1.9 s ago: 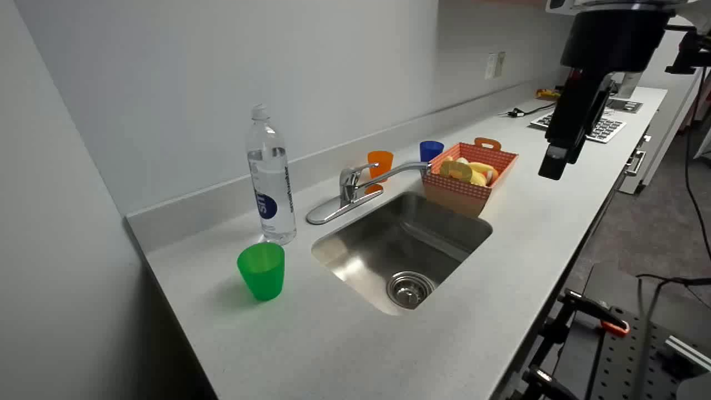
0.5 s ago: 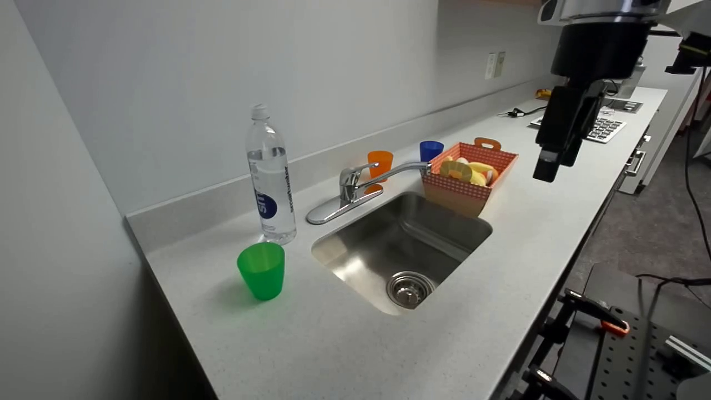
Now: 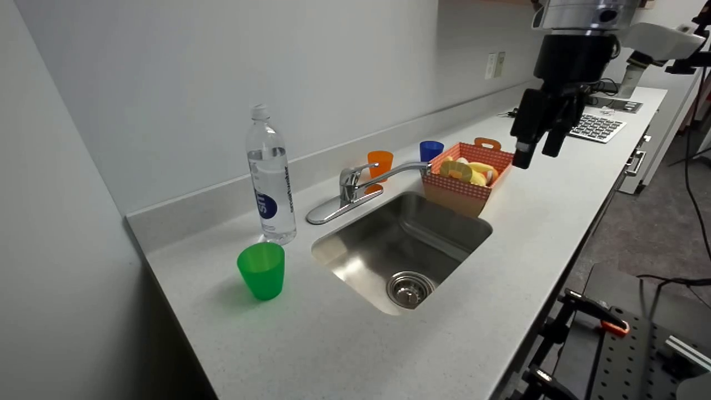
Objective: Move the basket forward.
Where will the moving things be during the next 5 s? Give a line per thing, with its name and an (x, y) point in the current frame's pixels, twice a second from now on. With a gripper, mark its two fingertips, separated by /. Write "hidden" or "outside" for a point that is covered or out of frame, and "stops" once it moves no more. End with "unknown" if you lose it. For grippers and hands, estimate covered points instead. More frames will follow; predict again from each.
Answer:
gripper: (549, 154)/(521, 165) (538, 140)/(505, 147) (529, 137)/(493, 142) (528, 135)/(489, 137) (521, 138)/(481, 135) (514, 141)/(476, 134) (514, 141)/(476, 134) (517, 143)/(479, 137) (521, 146)/(482, 141) (539, 169)/(494, 164) (542, 169)/(496, 164)

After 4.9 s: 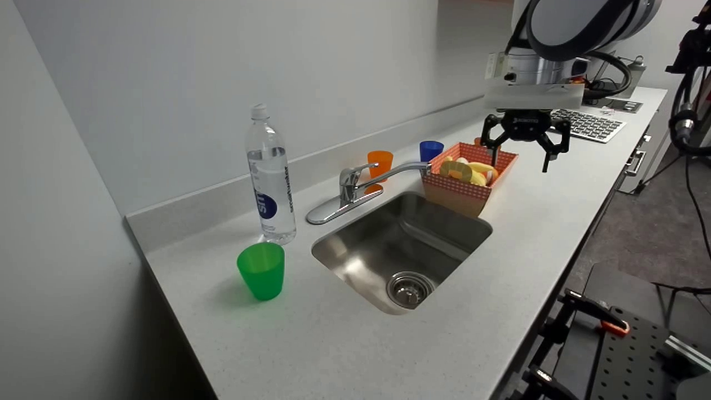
gripper: (542, 169)/(496, 164) (543, 170)/(496, 165) (541, 171)/(494, 168) (535, 163)/(492, 167) (530, 152)/(493, 161) (533, 137)/(503, 151) stops

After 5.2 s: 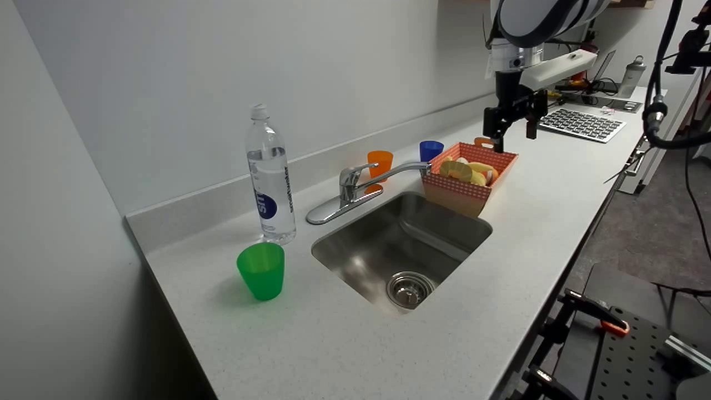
red checkered basket of toy food: (469, 178) (469, 178) (468, 178) (472, 180) (486, 185) (493, 193) (496, 202) (500, 211) (498, 228) (497, 244) (507, 256)
yellow plush banana: (477, 174) (475, 174) (470, 172) (475, 171) (487, 172) (495, 179) (501, 187) (507, 196) (509, 210) (511, 226) (522, 238)
gripper: (530, 138)/(500, 151) (512, 149)/(483, 161) (516, 167)/(487, 179) (521, 175)/(499, 184) (519, 177)/(513, 179) (523, 179)/(518, 181) (528, 188)/(523, 190) (525, 196)/(522, 199) (519, 207)/(516, 210) (510, 215)/(508, 219) (513, 226)/(512, 231)

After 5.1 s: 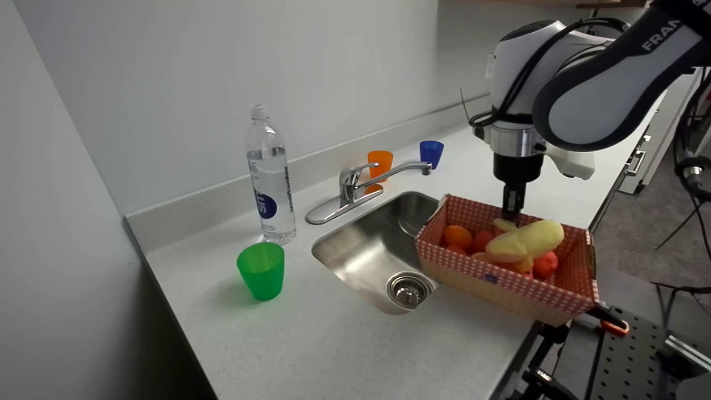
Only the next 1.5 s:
yellow plush banana: (526, 241) (536, 247) (547, 254) (554, 258)
gripper: (511, 225)/(511, 229) (509, 222)/(509, 226) (510, 215)/(509, 231) (513, 195)/(509, 218)

